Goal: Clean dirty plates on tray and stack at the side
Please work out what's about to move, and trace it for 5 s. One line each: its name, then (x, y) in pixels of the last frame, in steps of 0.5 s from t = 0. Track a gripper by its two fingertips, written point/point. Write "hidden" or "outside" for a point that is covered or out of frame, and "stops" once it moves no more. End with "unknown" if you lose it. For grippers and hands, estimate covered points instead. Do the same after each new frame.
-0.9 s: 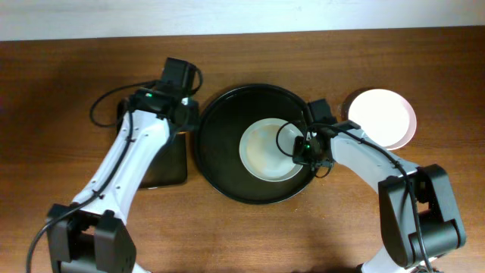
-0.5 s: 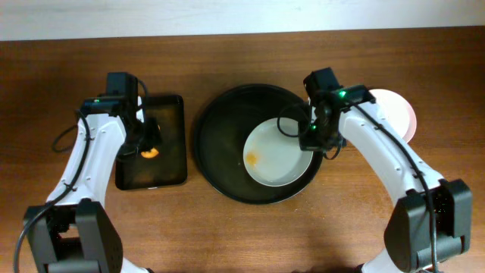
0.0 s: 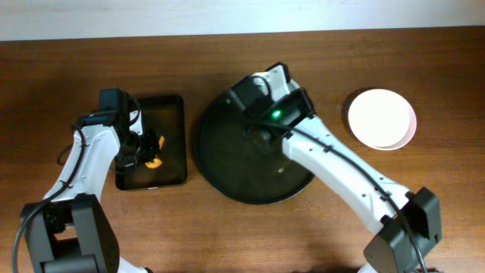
white plate: (274, 99) (273, 93) (355, 90) (381, 118) stops
green and yellow sponge: (154, 152) (161, 165) stops
robot's left gripper: (154, 156)/(154, 156) (151, 165)/(166, 160) (144, 148)/(175, 137) (144, 148)/(175, 137) (144, 148)/(175, 137) (144, 148)/(175, 137) (144, 148)/(175, 137) (144, 148)/(175, 137) (144, 148)/(175, 137) (123, 137)/(161, 129) (112, 159)/(156, 162)
robot's right gripper: (304, 98)/(305, 98) (294, 92)/(294, 91) (397, 96)/(397, 96) (400, 113)/(425, 132) (273, 135)/(302, 127) (299, 101)/(339, 86) (380, 157)/(438, 153) (342, 164)/(384, 158) (338, 169)/(378, 163) stops

